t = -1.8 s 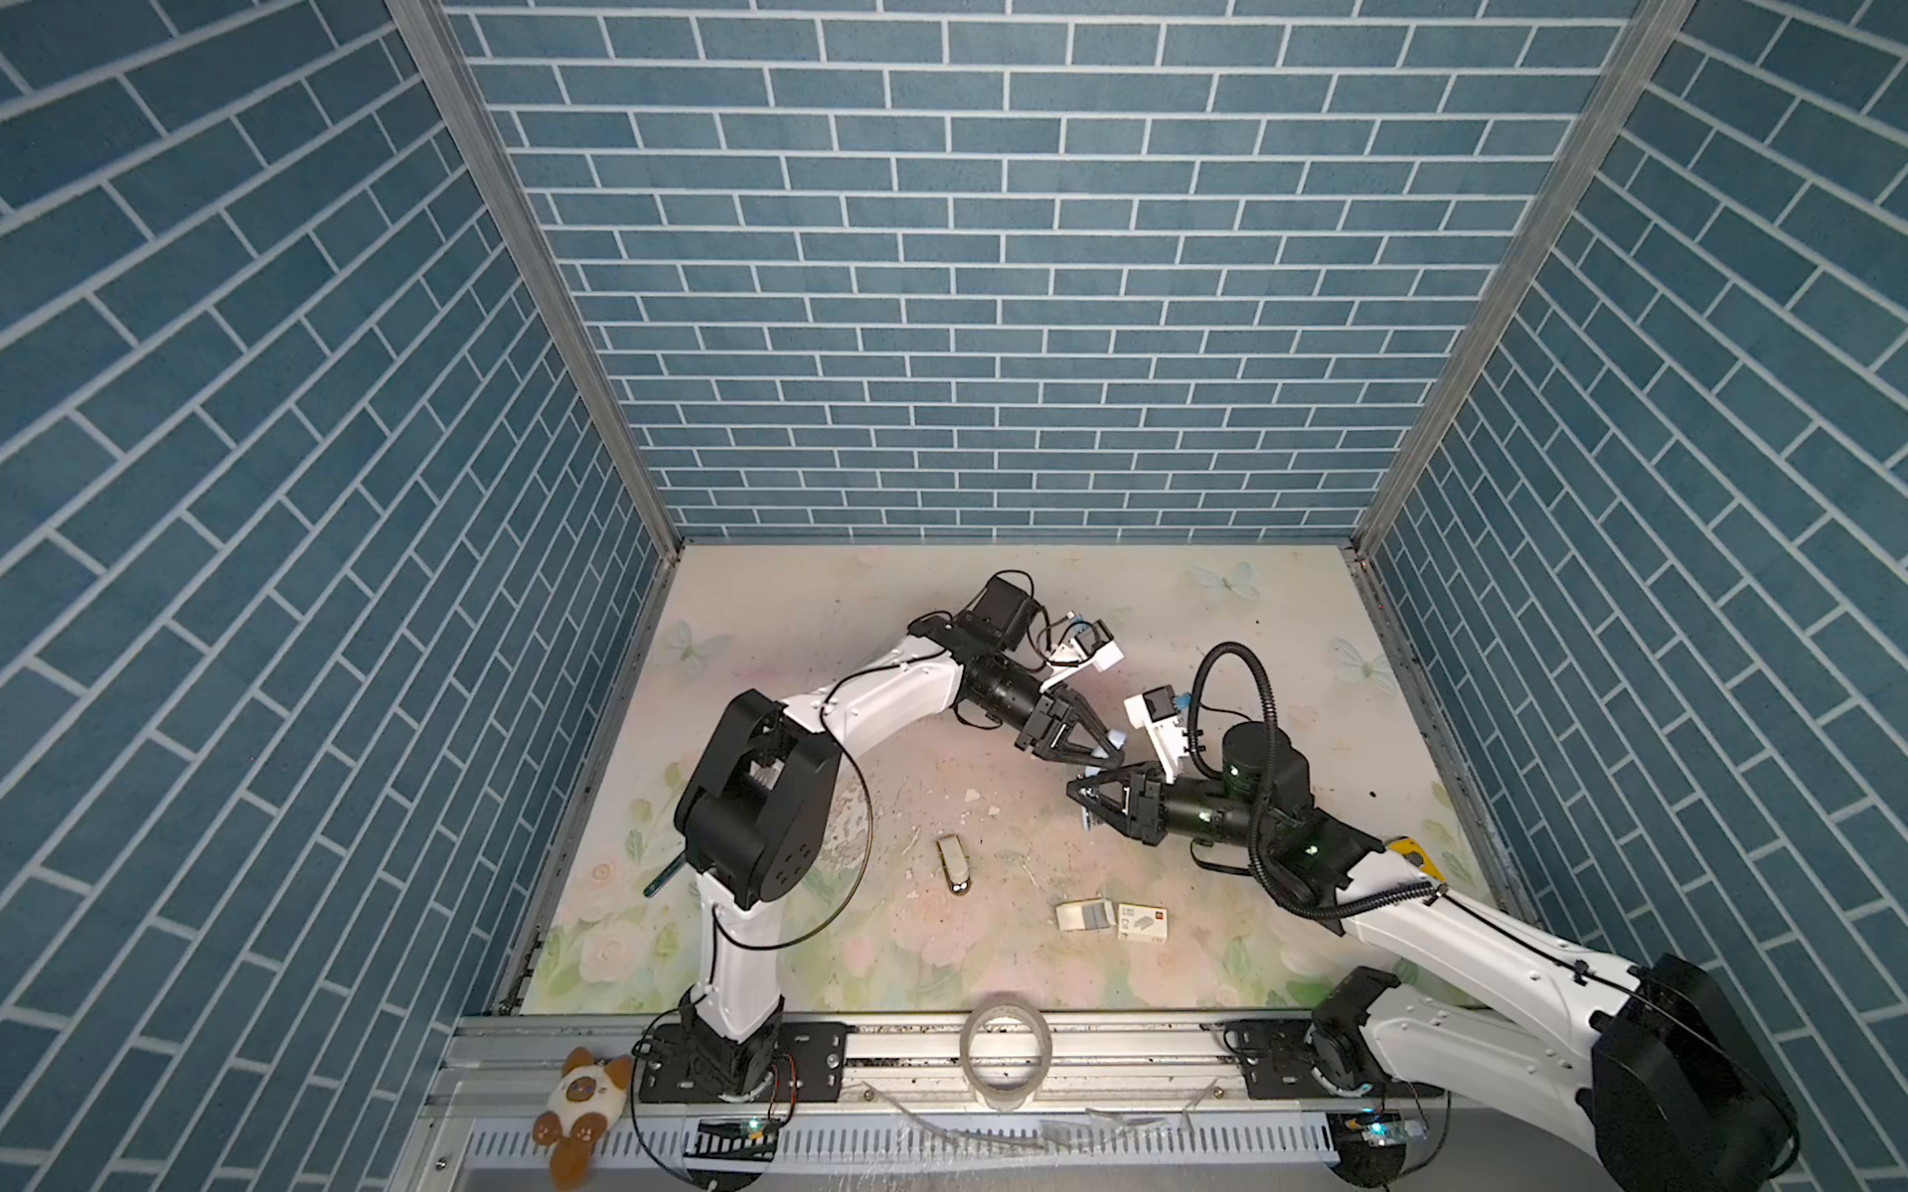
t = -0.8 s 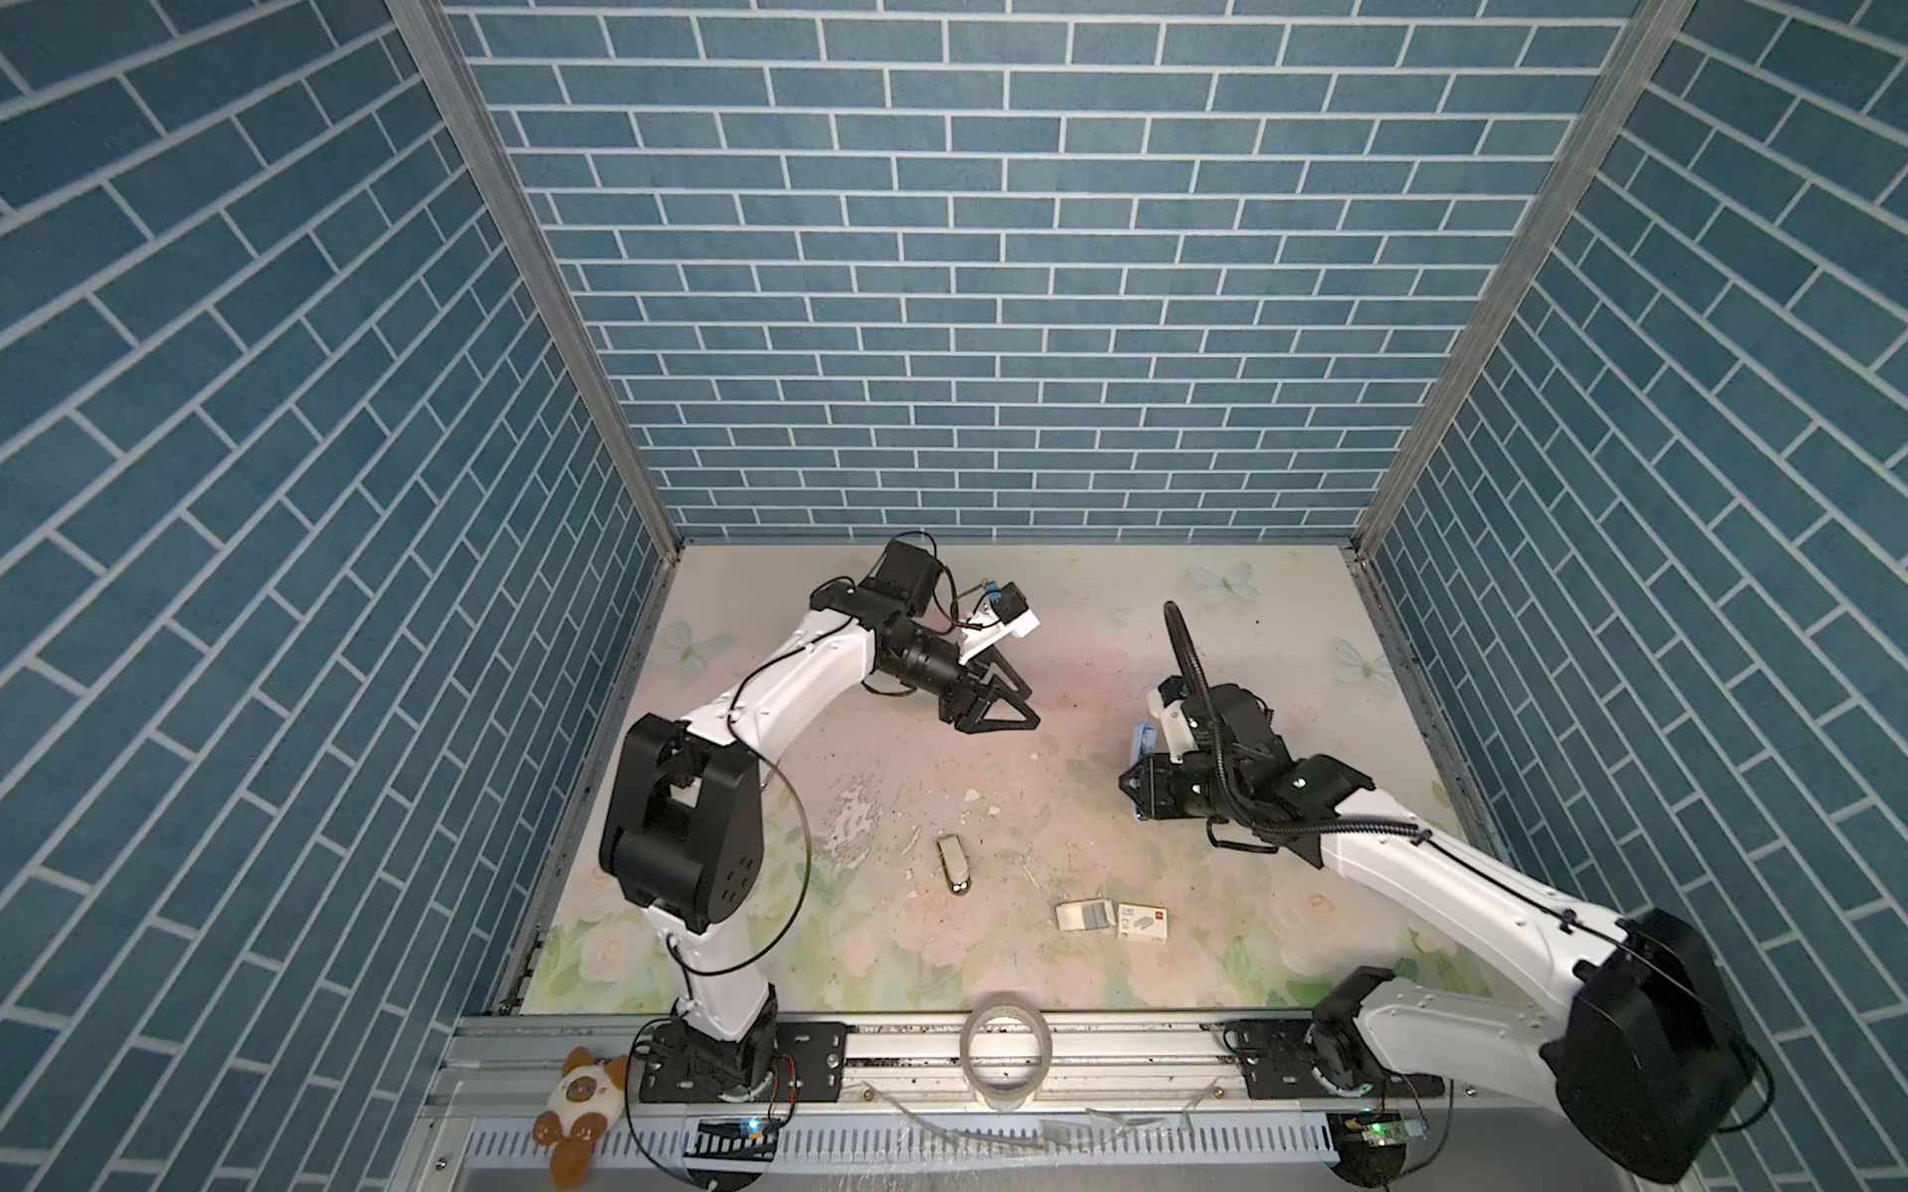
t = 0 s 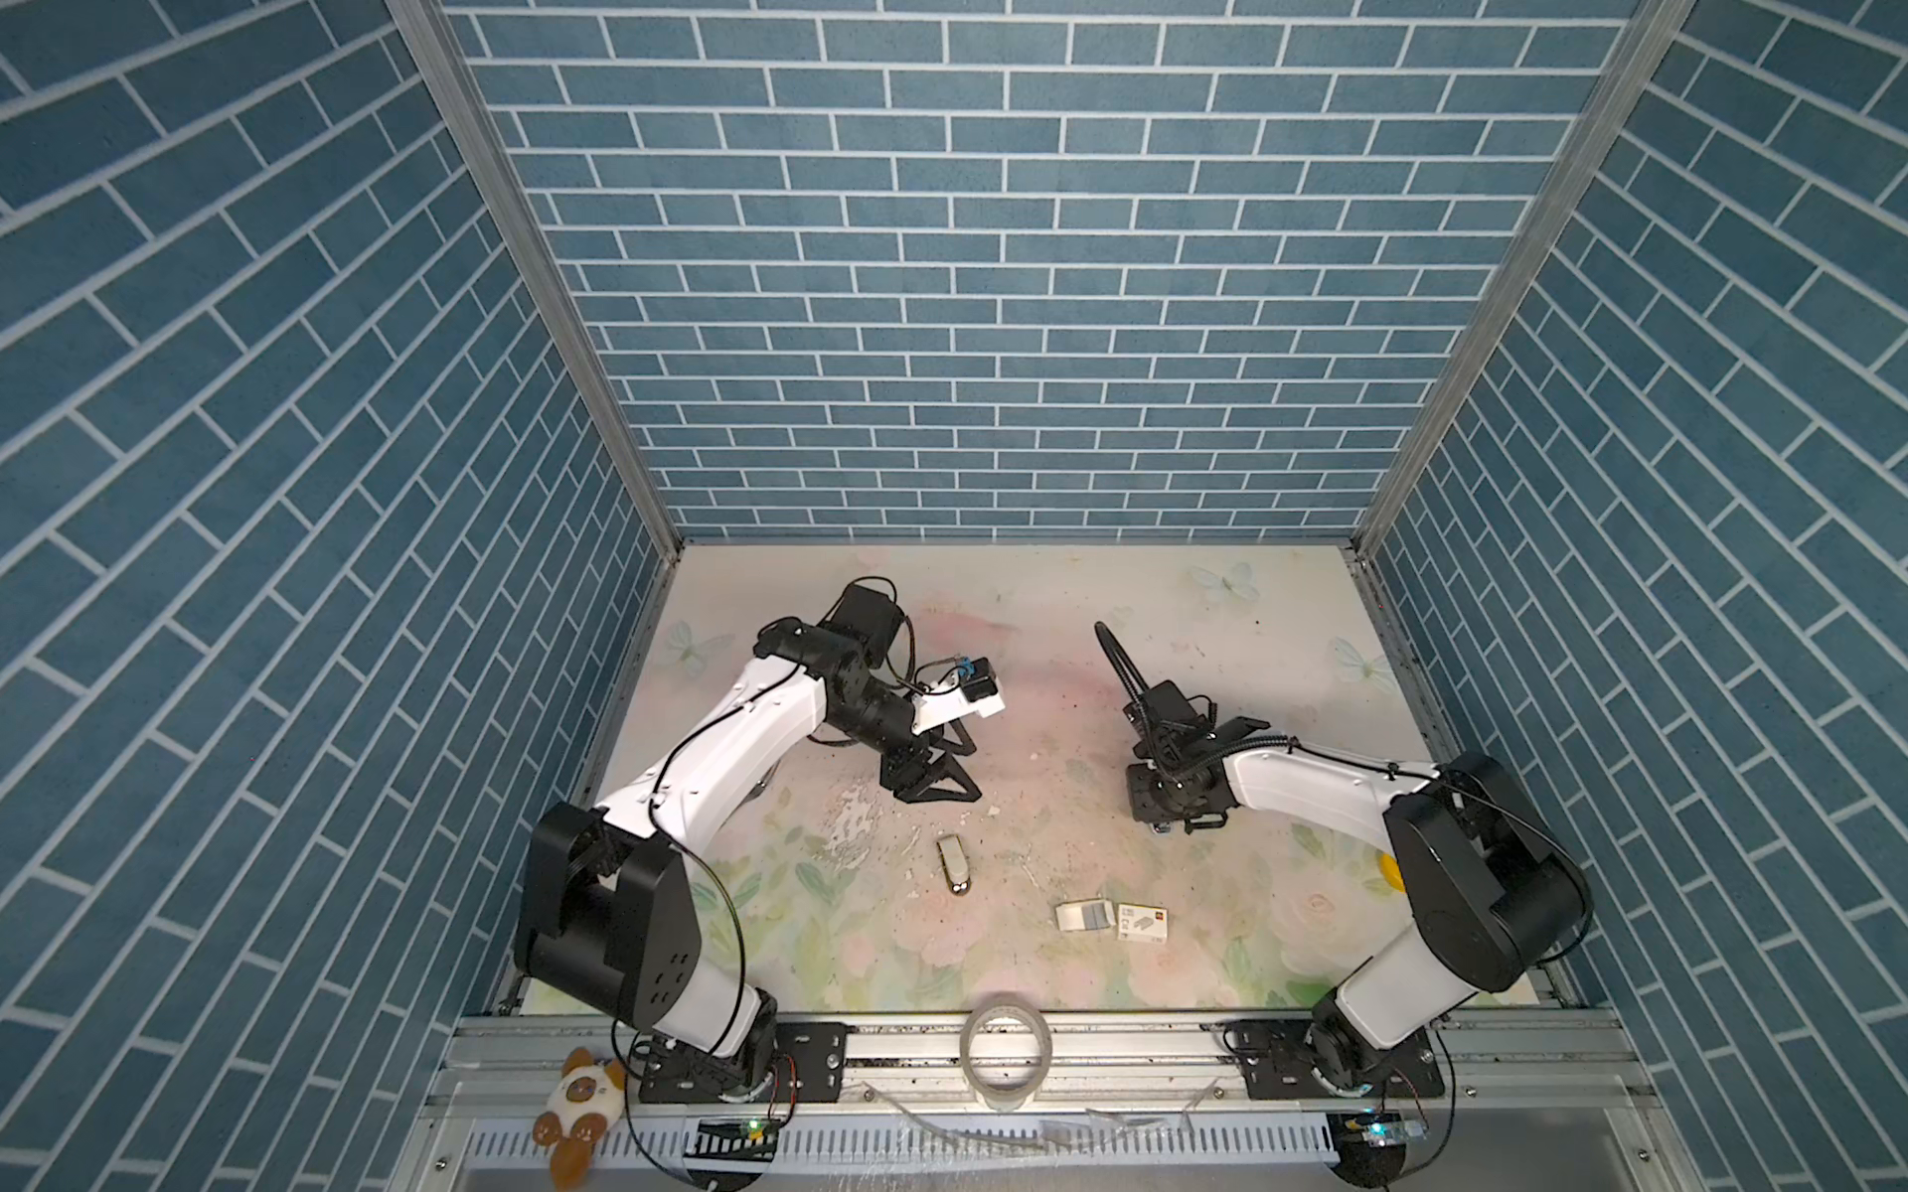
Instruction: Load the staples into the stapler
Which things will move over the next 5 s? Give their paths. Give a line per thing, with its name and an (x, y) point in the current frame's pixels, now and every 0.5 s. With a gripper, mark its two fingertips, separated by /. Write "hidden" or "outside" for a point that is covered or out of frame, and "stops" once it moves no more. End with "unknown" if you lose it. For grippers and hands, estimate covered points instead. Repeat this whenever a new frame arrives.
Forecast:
beige stapler: (954, 864) (954, 864) (954, 864) (954, 864) (954, 864) (954, 864) (956, 862) (984, 838) (1021, 827) stops
robot's left gripper: (972, 751)/(976, 795) (960, 763)/(962, 813) (960, 766)/(948, 827) (965, 852)/(936, 904) (979, 842)/(956, 883) (972, 854)/(955, 884) (970, 860)/(962, 876) (993, 833)/(987, 851) (1035, 808)/(1033, 827) (1052, 805)/(1051, 824) (1055, 805)/(1054, 824)
robot's right gripper: (1143, 802)/(1161, 800) (1138, 800)/(1164, 797) (1145, 783)/(1183, 779) (1197, 826)/(1230, 830) (1209, 838)/(1242, 845) (1207, 837)/(1238, 843) (1208, 841)/(1237, 847) (1158, 836)/(1182, 840) (1077, 813)/(1096, 815) (1056, 815)/(1074, 816) (1057, 819)/(1075, 819)

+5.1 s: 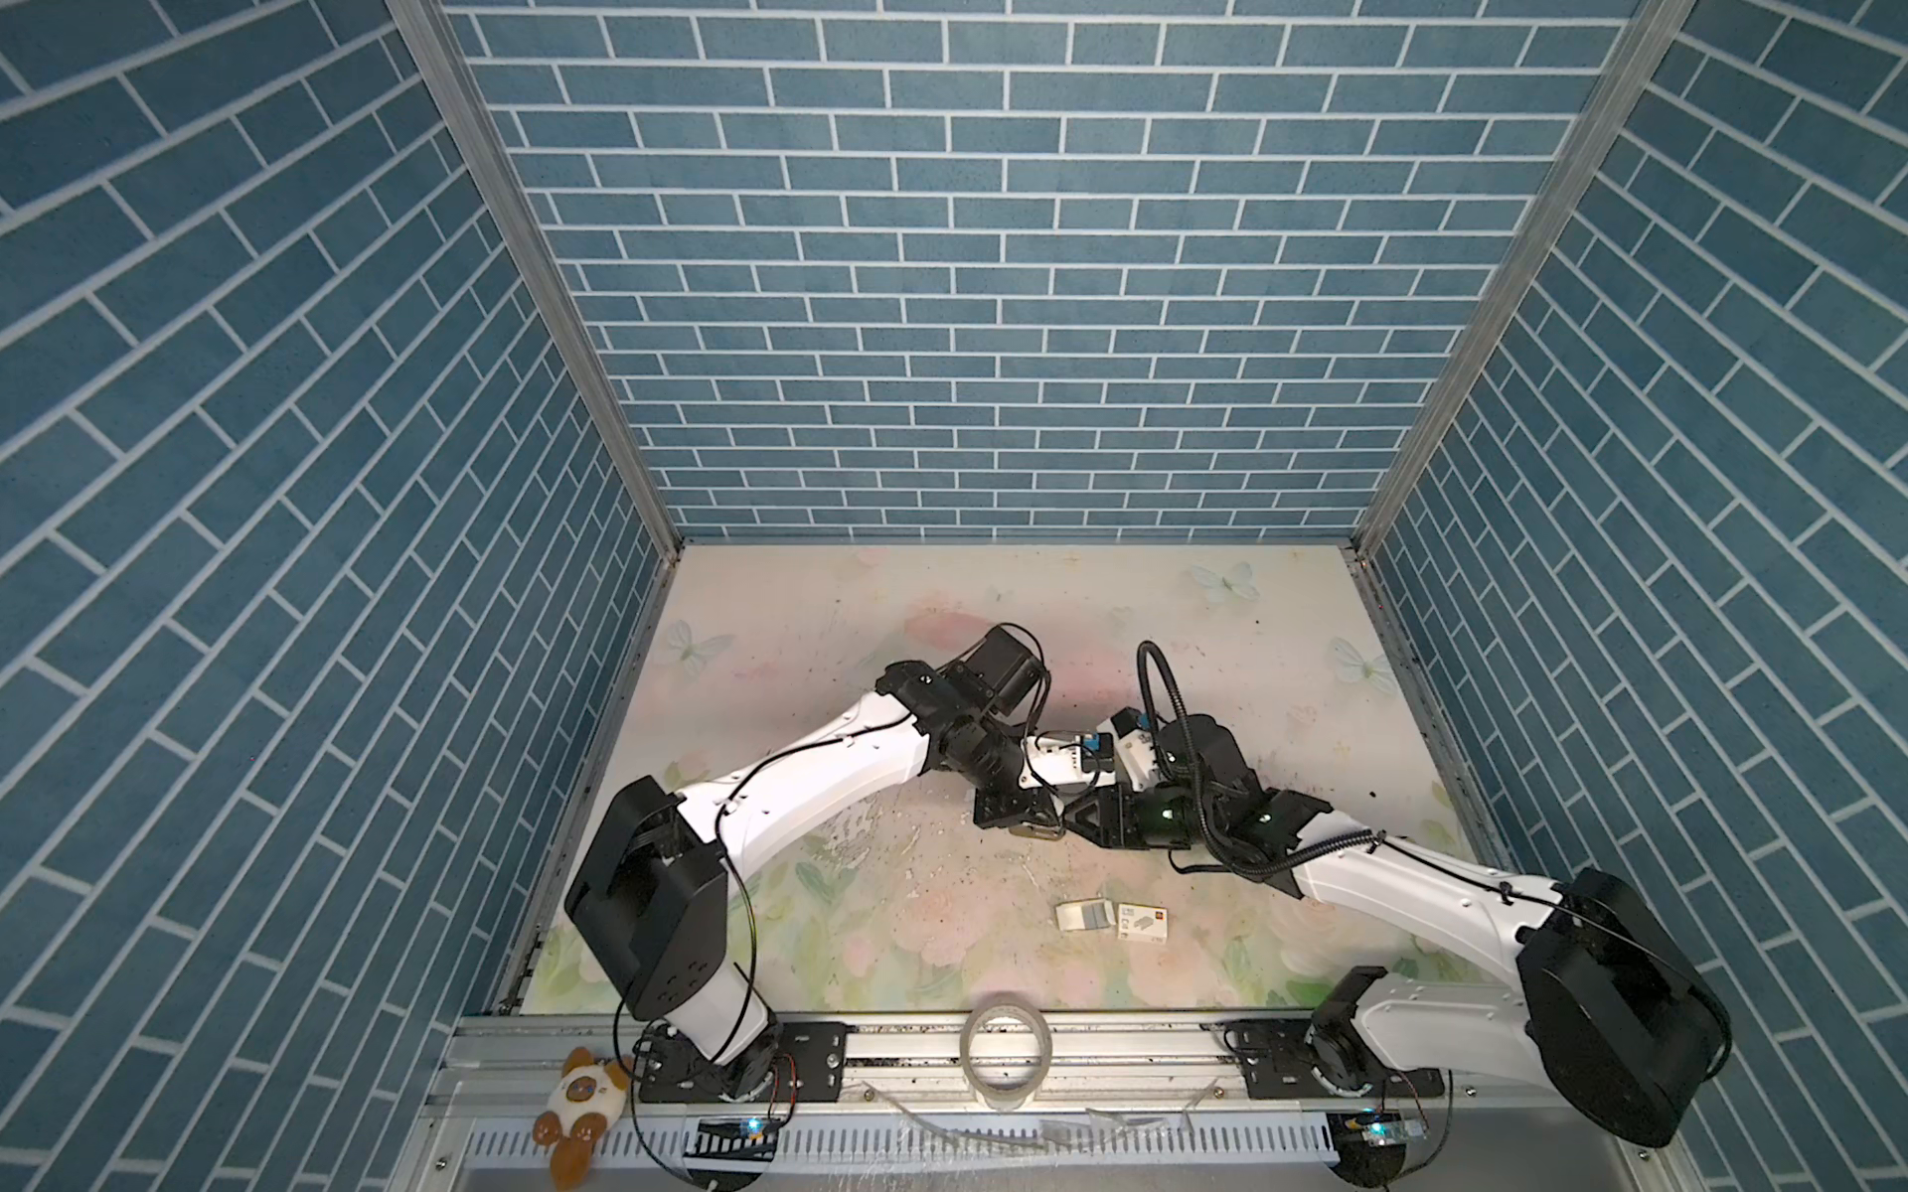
beige stapler: (1035, 825) (1039, 815) (1039, 798) (1057, 785) (1080, 787) (1084, 785) (1091, 779) (1098, 773) (1097, 763) (1060, 756) (1052, 767)
robot's left gripper: (1054, 804)/(1054, 823) (1072, 786)/(1072, 805) (1080, 779)/(1081, 798) (1088, 748)/(1089, 763) (1104, 759)/(1103, 770) (1109, 756)/(1108, 765) (1105, 759)/(1105, 777) (1048, 722)/(1057, 756) (939, 681)/(962, 716) (926, 704)/(950, 741) (913, 716)/(936, 761)
robot's right gripper: (1057, 818)/(1074, 819) (1054, 817)/(1070, 819) (1060, 811)/(1080, 812) (1088, 808)/(1110, 795) (1065, 814)/(1086, 800) (1055, 797)/(1066, 786) (1056, 798)/(1064, 790) (1070, 807)/(1081, 802) (1079, 778)/(1096, 774) (1038, 771)/(1055, 766) (1038, 781)/(1056, 775)

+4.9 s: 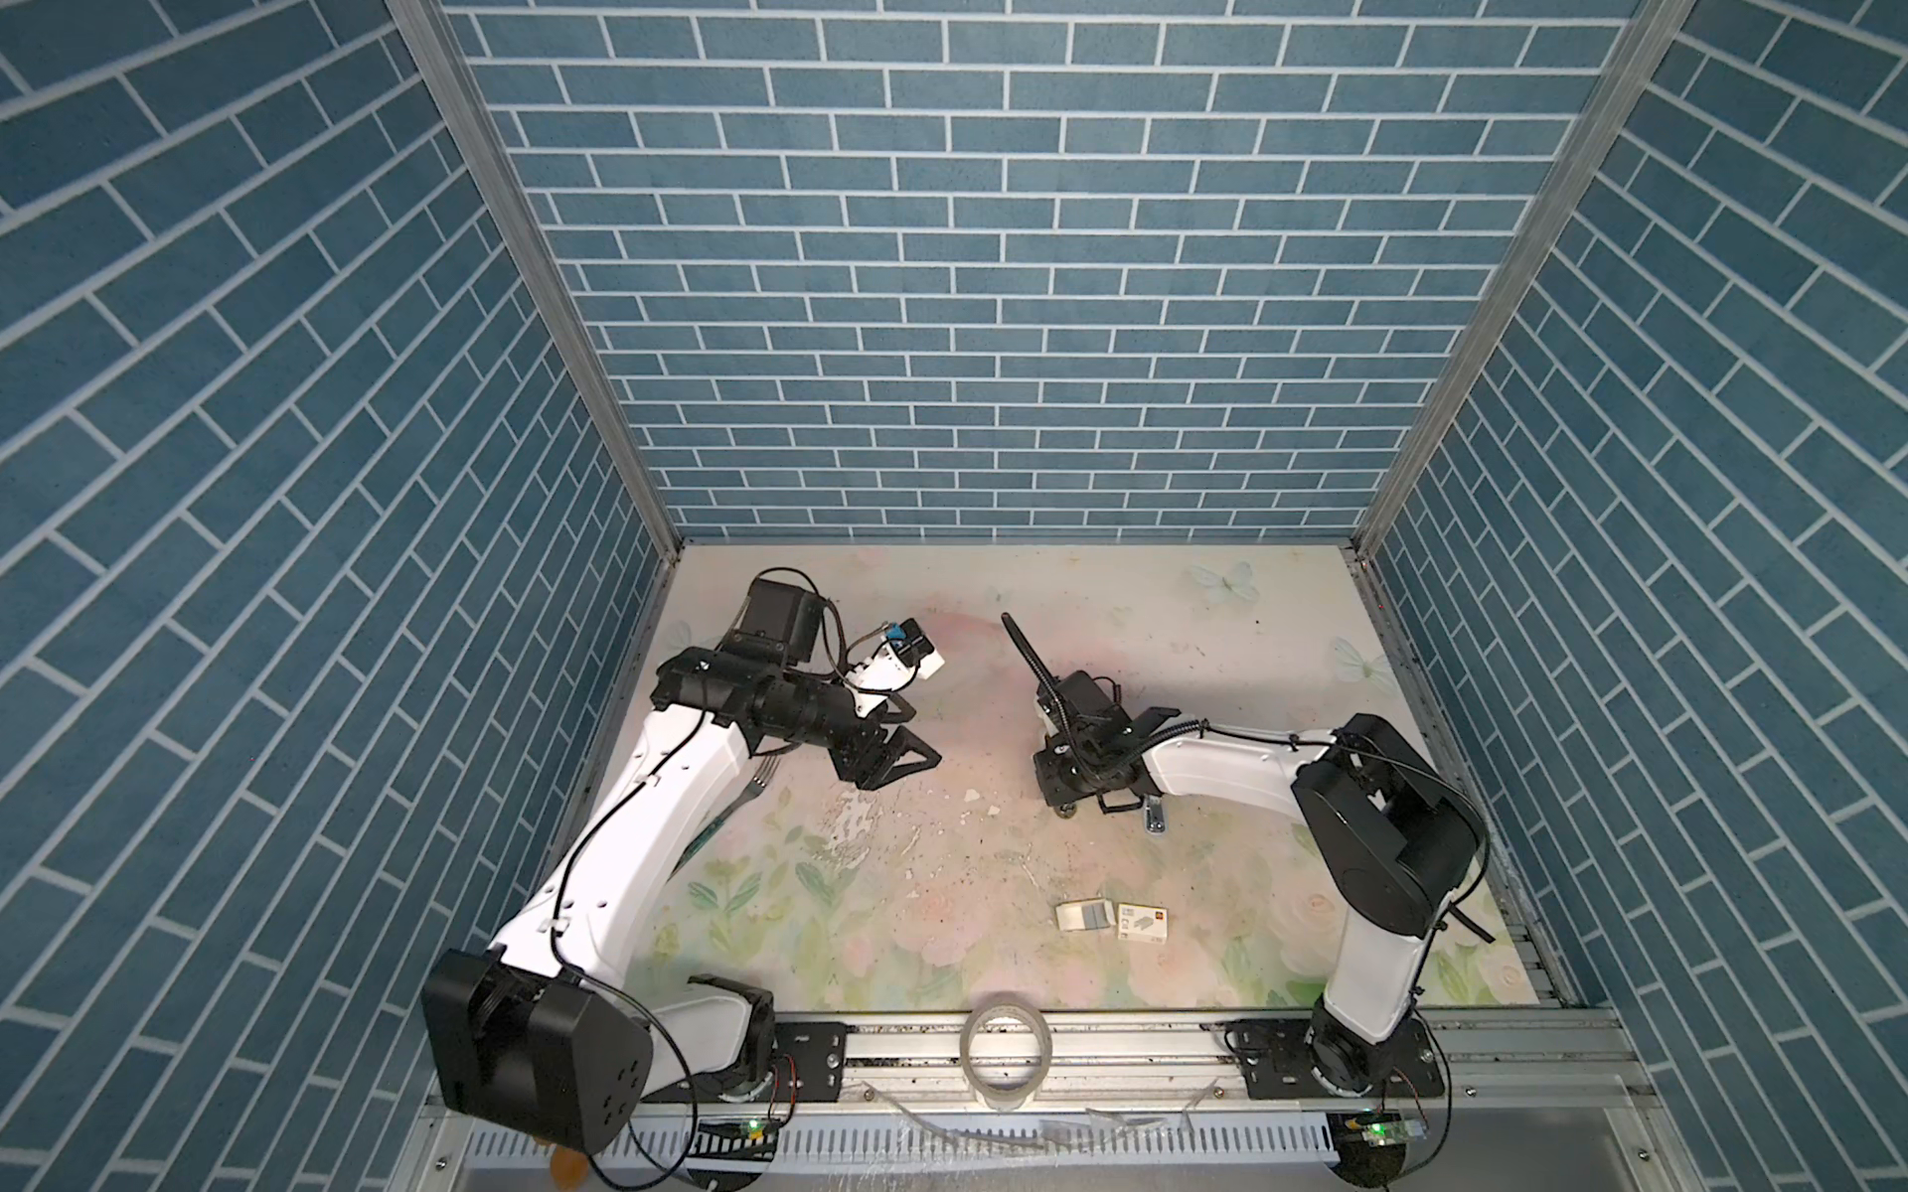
robot's left gripper: (913, 716)/(936, 760) (912, 718)/(937, 766) (908, 707)/(943, 764) (941, 708)/(972, 765) (949, 701)/(978, 759) (954, 705)/(982, 760) (954, 711)/(981, 766) stops
robot's right gripper: (1039, 782)/(1057, 776) (1034, 786)/(1063, 775) (1077, 796)/(1104, 787) (1079, 899)/(1094, 893) (1075, 916)/(1087, 912) stops

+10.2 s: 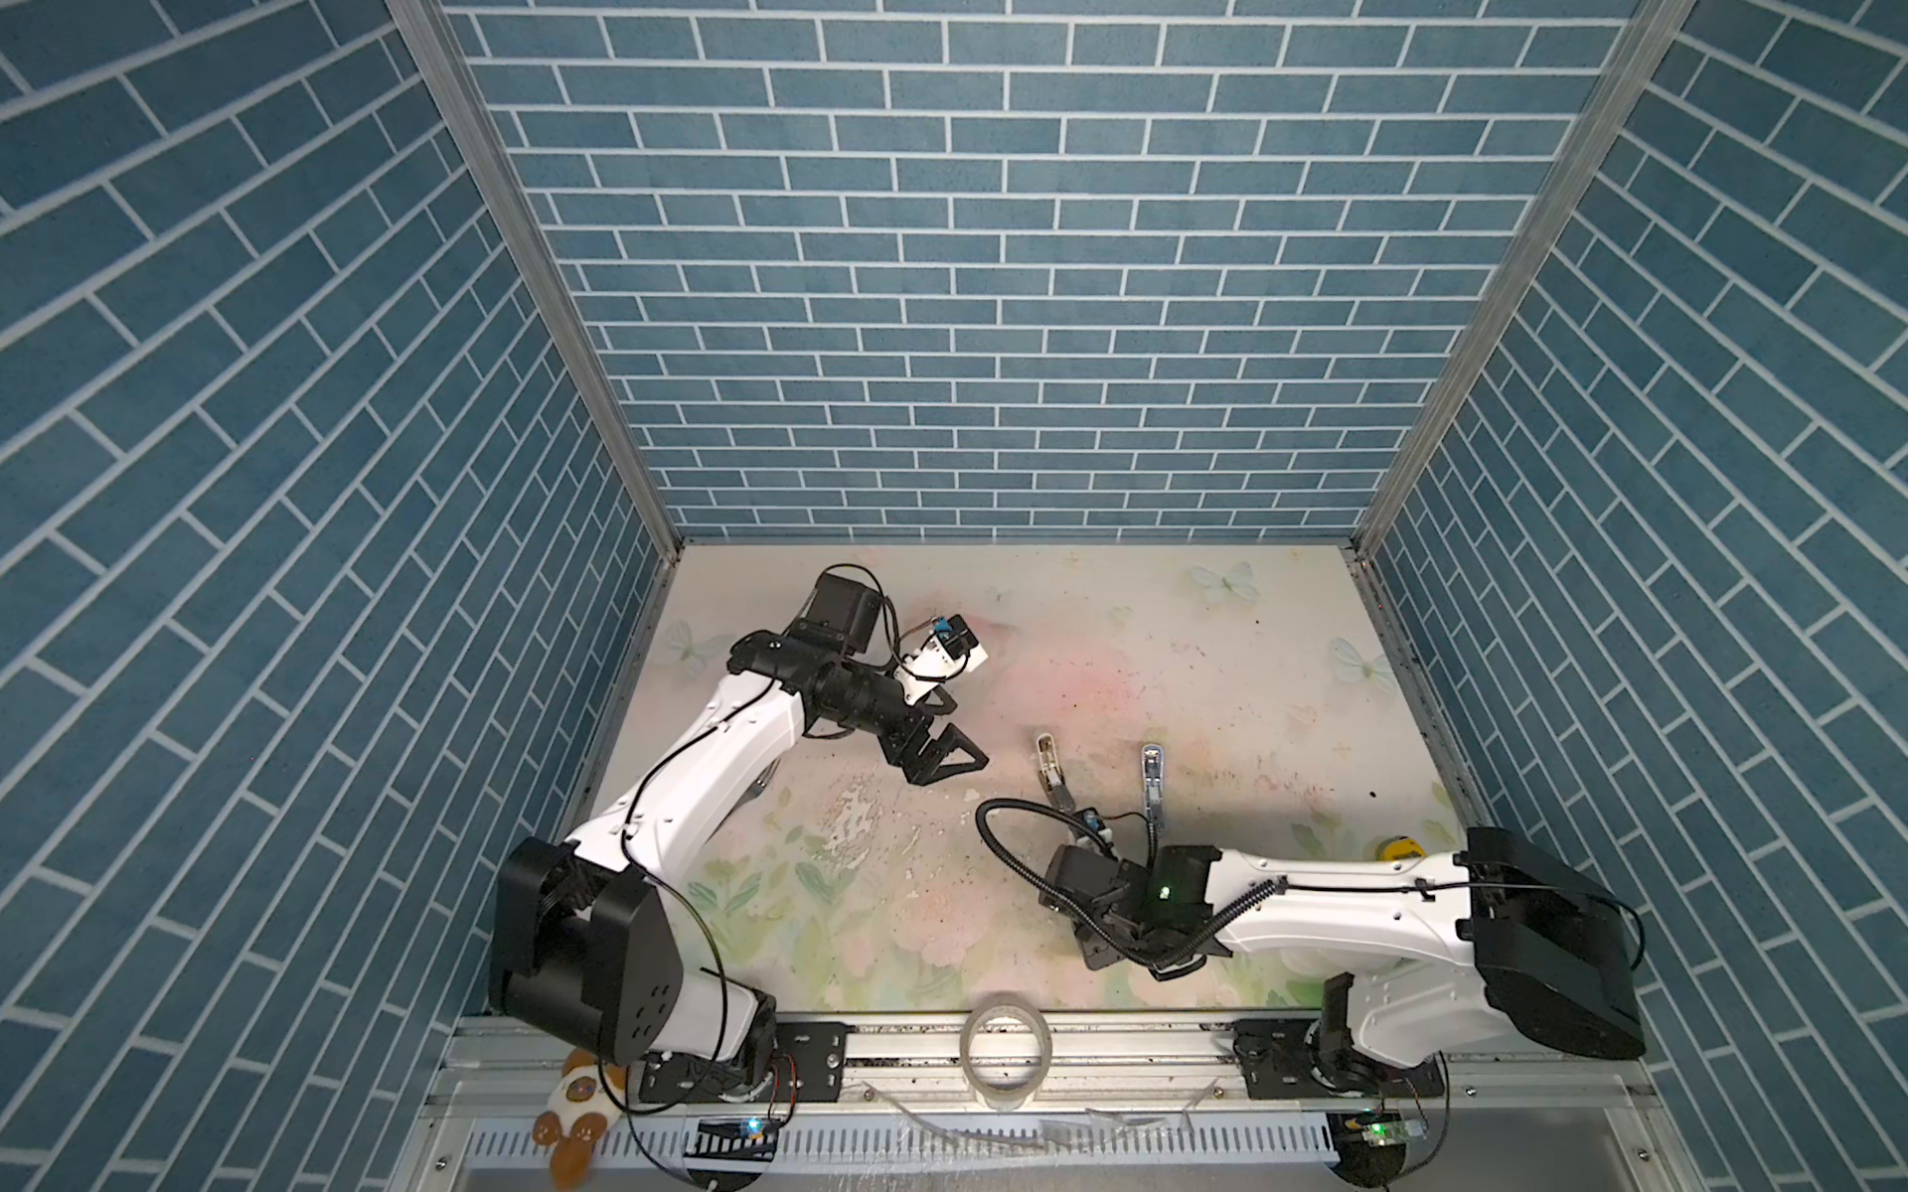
robot's right gripper: (1090, 925)/(1109, 917) (1084, 918)/(1101, 912) (1086, 918)/(1103, 912) (1086, 919)/(1103, 913) (1086, 921)/(1104, 915) (1085, 922)/(1103, 914) (1083, 924)/(1102, 915) (1084, 923)/(1099, 916) (1087, 921)/(1096, 917) (1102, 909)/(1110, 905) (1096, 868)/(1104, 865)

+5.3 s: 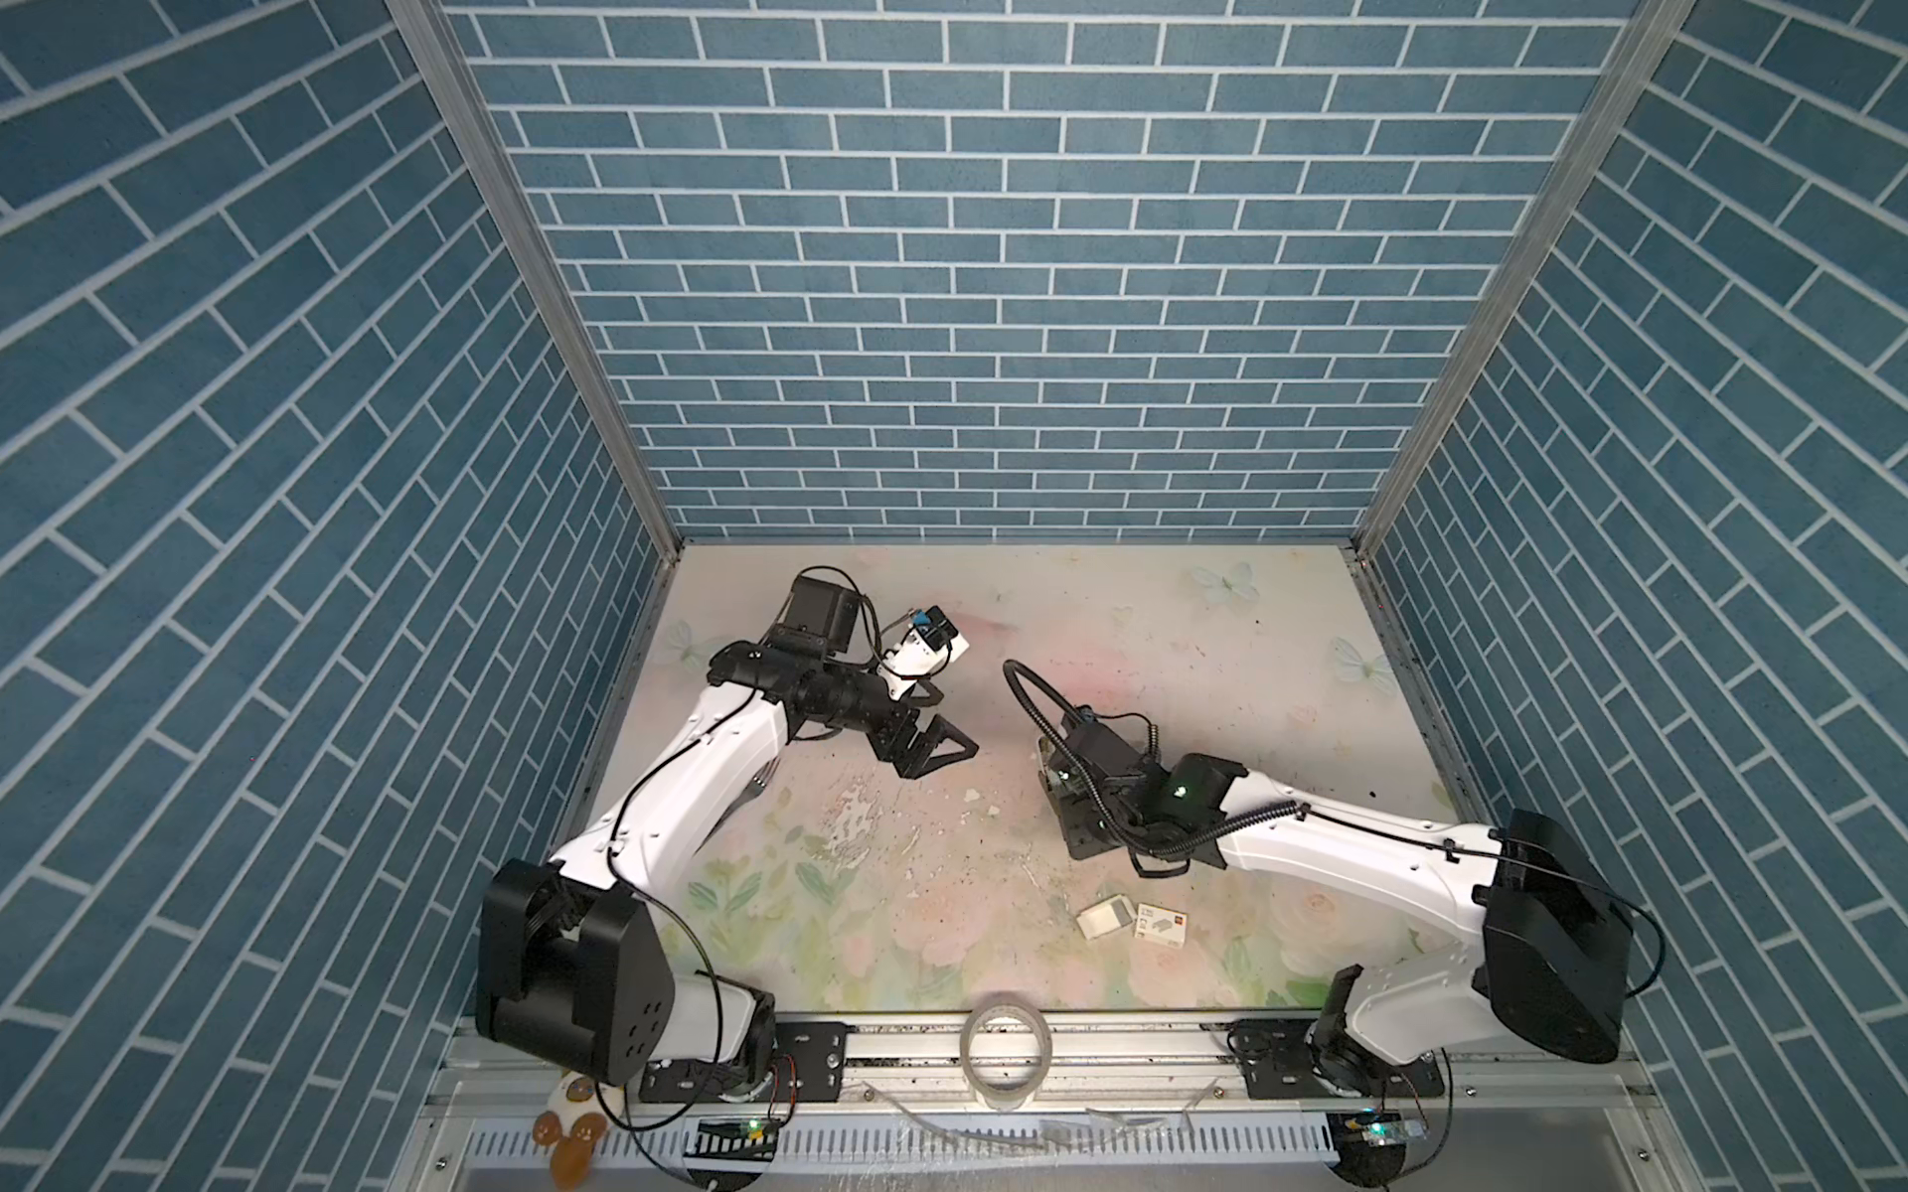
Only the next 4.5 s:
robot's right gripper: (1074, 816)/(1082, 813) (1051, 776)/(1058, 773) stops

